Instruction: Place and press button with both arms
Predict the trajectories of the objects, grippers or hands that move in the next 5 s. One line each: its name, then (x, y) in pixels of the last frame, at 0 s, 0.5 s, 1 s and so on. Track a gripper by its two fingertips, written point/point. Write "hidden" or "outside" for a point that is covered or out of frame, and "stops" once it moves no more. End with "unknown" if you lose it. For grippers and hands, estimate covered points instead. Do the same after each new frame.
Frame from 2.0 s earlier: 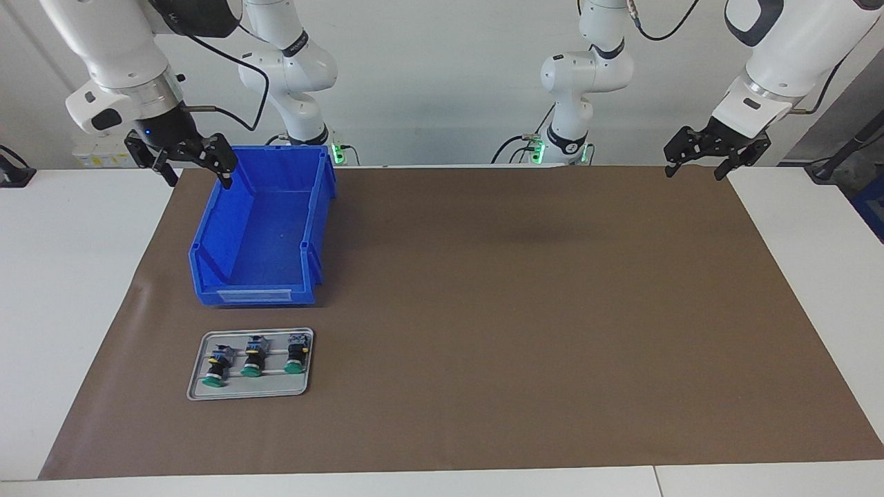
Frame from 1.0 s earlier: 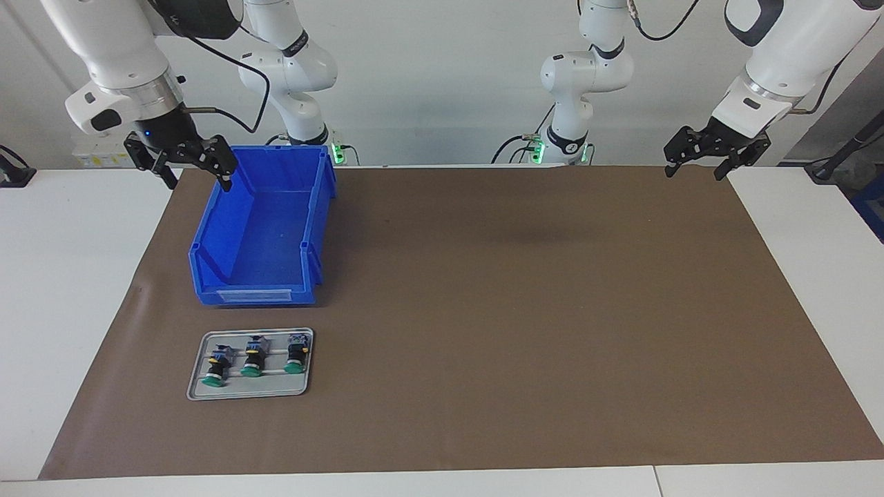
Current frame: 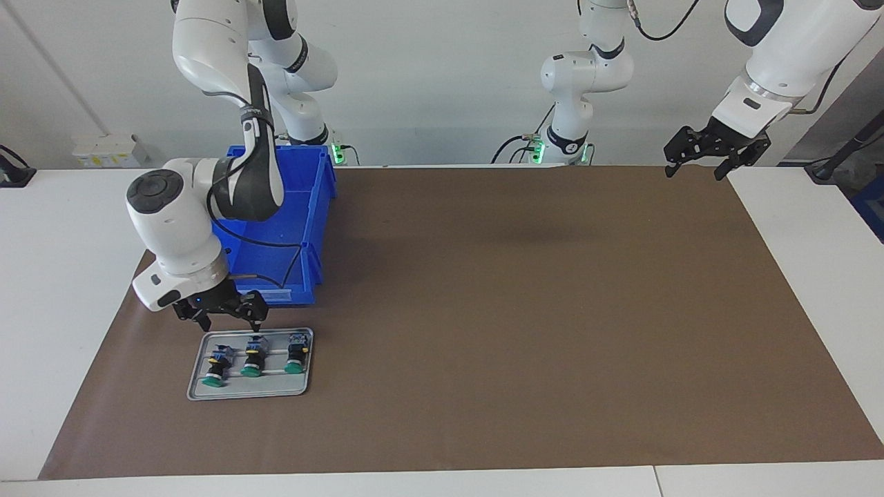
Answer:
green-capped push button: (254, 356) (254, 356) (254, 356) (251, 354) (245, 349) (259, 332) (356, 298) (432, 272) (474, 269) stops
robot's right gripper: (209, 328)/(255, 328) (226, 351)/(270, 350) (235, 352)/(276, 351) (247, 355)/(268, 354) (242, 352)/(257, 352) (256, 323)/(269, 330) (364, 292)/(371, 304) (439, 267)/(442, 278) (477, 266)/(480, 276) stops

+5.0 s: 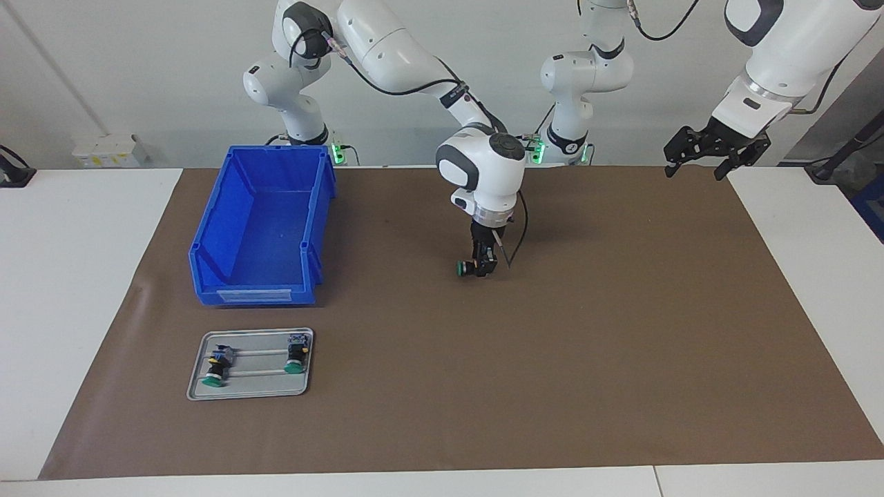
robot's left gripper: (672, 172)/(718, 174) (672, 172)/(718, 174) (656, 177)/(704, 182) (618, 189)/(666, 207) (572, 199)/(601, 230) (513, 214)/(528, 244) (475, 229)/(484, 258) (447, 246)/(455, 274) (448, 252)/(457, 279) (449, 255)/(457, 281) (453, 259)/(460, 279)
robot's right gripper: (477, 261)/(480, 276) (472, 250)/(483, 276) (392, 260)/(416, 287) (281, 258)/(320, 276) (203, 213)/(252, 220) (178, 164)/(228, 171) (182, 170)/(233, 175) (182, 175)/(232, 181) stops

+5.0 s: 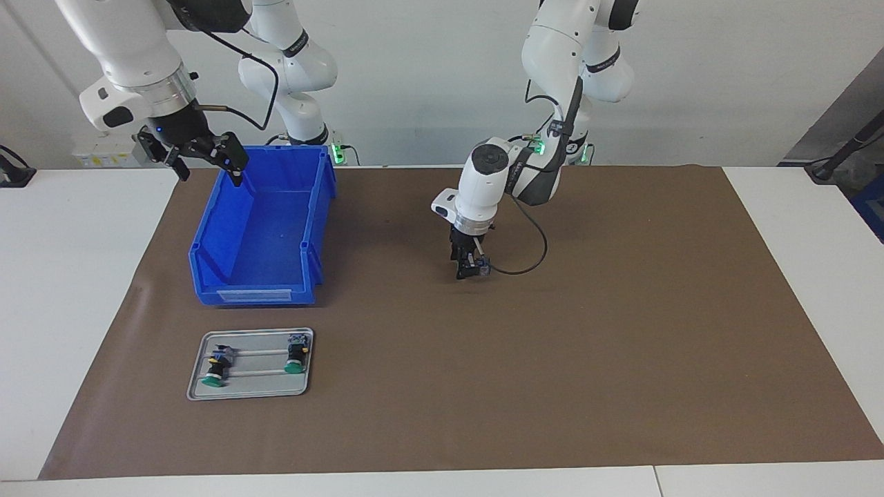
green-capped push button: (474, 268) (477, 273) (500, 276) (525, 286) (528, 285) (523, 277) (522, 265) (518, 258) (501, 252) stops
robot's left gripper: (453, 260)/(459, 278) (455, 269)/(460, 281) (479, 275)/(487, 287) (508, 284)/(518, 297) (518, 281)/(528, 295) (514, 272)/(523, 287) (506, 258)/(514, 272) (511, 248)/(518, 263) (490, 237)/(496, 251) (491, 240)/(497, 253) (492, 233)/(504, 260)

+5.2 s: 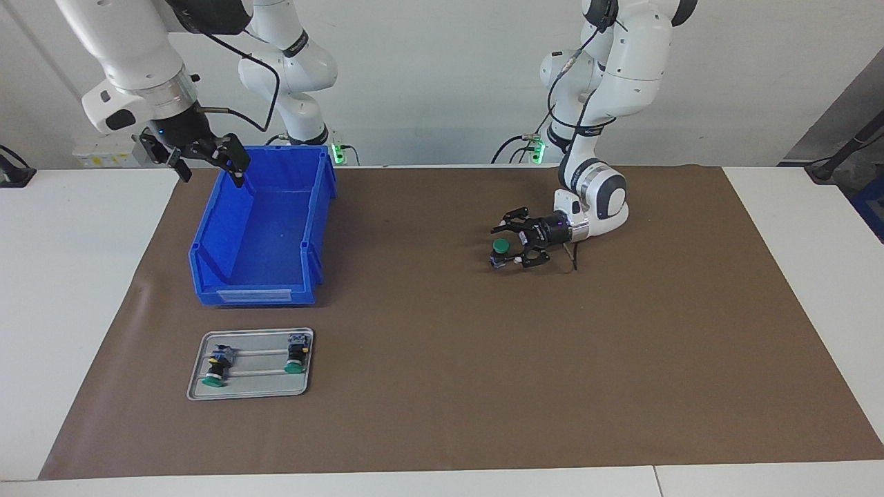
robot's left gripper: (493, 234)/(505, 260) (506, 237)/(517, 266) (529, 238)/(539, 268) (544, 242)/(553, 270) (562, 238)/(571, 266) (575, 229)/(591, 253) (551, 238)/(553, 239) (515, 251)/(515, 251) (498, 246)/(498, 246) stops

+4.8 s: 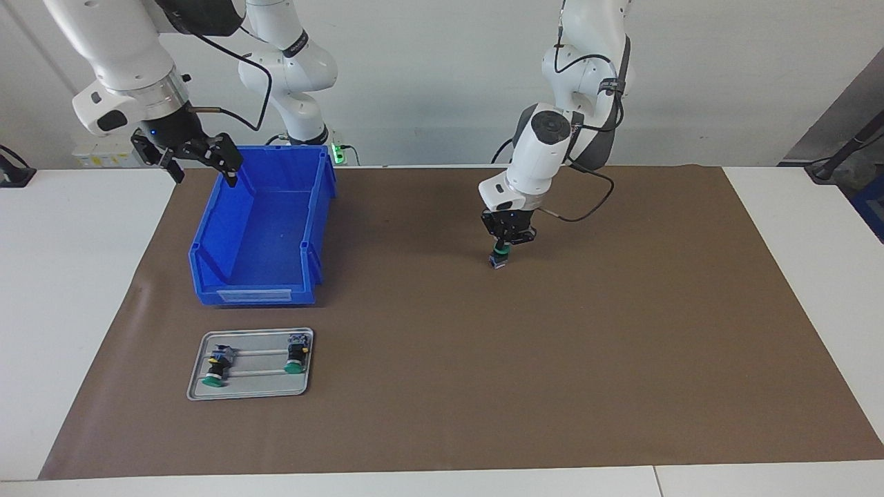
robot's left gripper: (498, 247)/(499, 248) (501, 246)/(504, 247) (541, 253)/(575, 261) (617, 241)/(659, 243) (664, 199)/(710, 201) (666, 186)/(713, 188) (672, 187)/(721, 188) (670, 178)/(719, 179) (665, 168)/(713, 169) stops
robot's right gripper: (182, 179)/(232, 183) (182, 179)/(232, 183) (199, 185)/(249, 189) (301, 201)/(350, 202) (425, 227)/(469, 224) (477, 240)/(515, 232) (484, 255)/(518, 246) (484, 257)/(516, 247) (485, 259)/(512, 250) (492, 258)/(507, 254) (495, 257)/(510, 253)

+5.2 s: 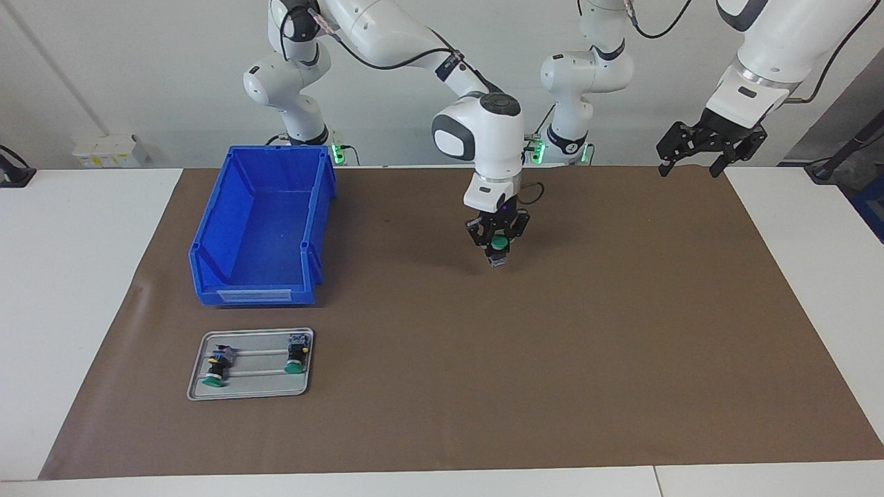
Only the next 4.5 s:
green-capped push button: (497, 250) (408, 253) (311, 252) (258, 251) (256, 256) (259, 259) stops
robot's right gripper: (488, 255)/(504, 251) (414, 258)/(435, 256) (300, 252)/(322, 250) (246, 256)/(267, 253) (247, 260)/(265, 257) (255, 259)/(272, 255) (255, 262)/(274, 258) (235, 255)/(275, 251) (214, 238)/(258, 238) (188, 205)/(235, 208)

